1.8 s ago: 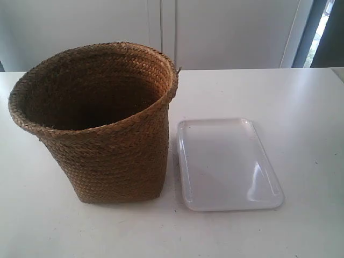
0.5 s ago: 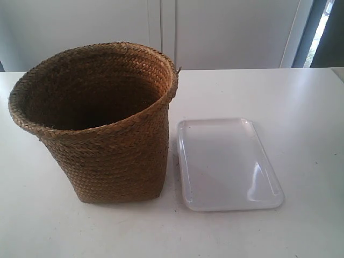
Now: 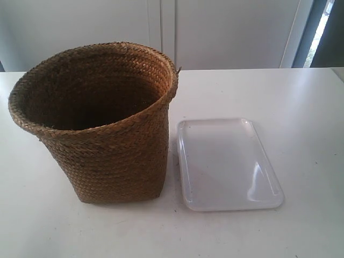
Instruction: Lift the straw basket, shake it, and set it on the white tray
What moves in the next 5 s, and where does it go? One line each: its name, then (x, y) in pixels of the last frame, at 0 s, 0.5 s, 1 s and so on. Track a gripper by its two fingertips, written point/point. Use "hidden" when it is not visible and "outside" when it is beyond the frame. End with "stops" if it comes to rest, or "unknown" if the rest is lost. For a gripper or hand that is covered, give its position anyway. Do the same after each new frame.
woven straw basket: (99, 118) (99, 118) (99, 118) (99, 118) (99, 118) (99, 118) (99, 118) (99, 118) (99, 118) (100, 118) (106, 116)
robot's left gripper: outside outside outside outside outside outside outside outside/(21, 23) outside/(29, 37) (20, 62)/(48, 53) (44, 60)/(52, 57)
robot's right gripper: outside outside outside outside outside outside (251, 29)/(251, 29) (159, 56)/(196, 64) (148, 68)/(183, 76) (144, 85)/(168, 90) (157, 81)/(162, 82)

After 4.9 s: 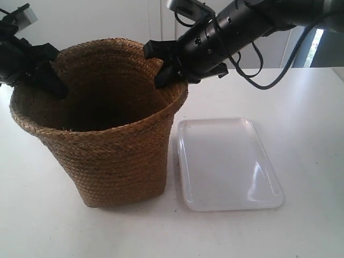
woven straw basket: (103, 118) (119, 108) (134, 98) (145, 91) (140, 94) (135, 97) (128, 98) (125, 106) (124, 98) (117, 103) (111, 108)
robot's left gripper: (42, 62)/(51, 59) outside outside outside outside outside/(74, 2) (51, 17)/(64, 20) outside outside outside outside
robot's right gripper: (155, 85)/(160, 86) (181, 34)/(186, 34) (212, 47)/(218, 47) (215, 57)/(221, 58) (201, 66)/(207, 66) (190, 74)/(195, 72) (183, 98)/(189, 97) (182, 69)/(188, 67) (183, 76)/(188, 75) (189, 48)/(196, 47) (175, 71)/(181, 68)

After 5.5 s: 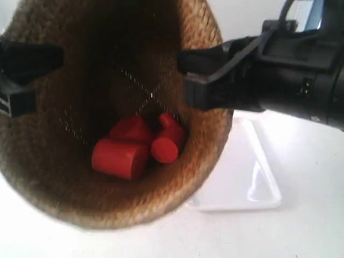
woven straw basket: (110, 102) (109, 94) (100, 117) (107, 103) (109, 102) (110, 116) (113, 120) (112, 112) (114, 121) (118, 102) (122, 90)
robot's right gripper: (178, 66)/(184, 64) (187, 51)/(193, 51) (174, 69)/(179, 69) (168, 68)/(174, 67) (181, 48)/(187, 46) (185, 60)/(192, 57) (182, 41)/(188, 40) (169, 58)/(175, 56) (180, 11)/(187, 9) (178, 42)/(184, 41) (171, 62)/(177, 61)

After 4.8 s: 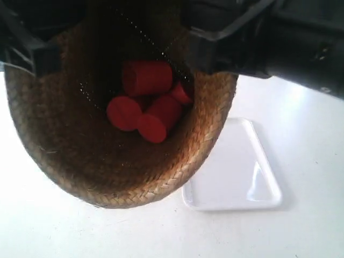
woven straw basket: (120, 84) (124, 99) (127, 113) (154, 104) (193, 88) (216, 87) (229, 97) (241, 107) (238, 109) (233, 110) (233, 110)
robot's left gripper: outside outside outside outside (115, 11)/(126, 8) (155, 21)/(166, 19) (170, 26)/(180, 23) (173, 32)/(183, 29) (156, 37)/(195, 30) (105, 6)/(146, 9) outside
robot's right gripper: (179, 16)/(186, 15) (176, 64)/(182, 63) (180, 57)/(186, 56) (221, 67)/(226, 67) (266, 69)/(271, 69) (281, 79)/(286, 79) (302, 81)/(307, 80) (302, 82)/(308, 81) (285, 77)/(317, 72) (325, 24)/outside outside

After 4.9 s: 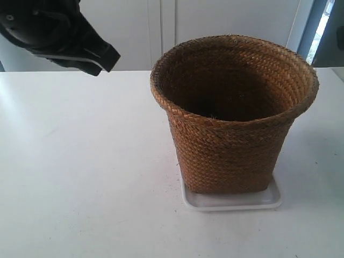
robot's left gripper: (92, 0)/(95, 1) outside outside outside outside outside outside outside outside outside outside

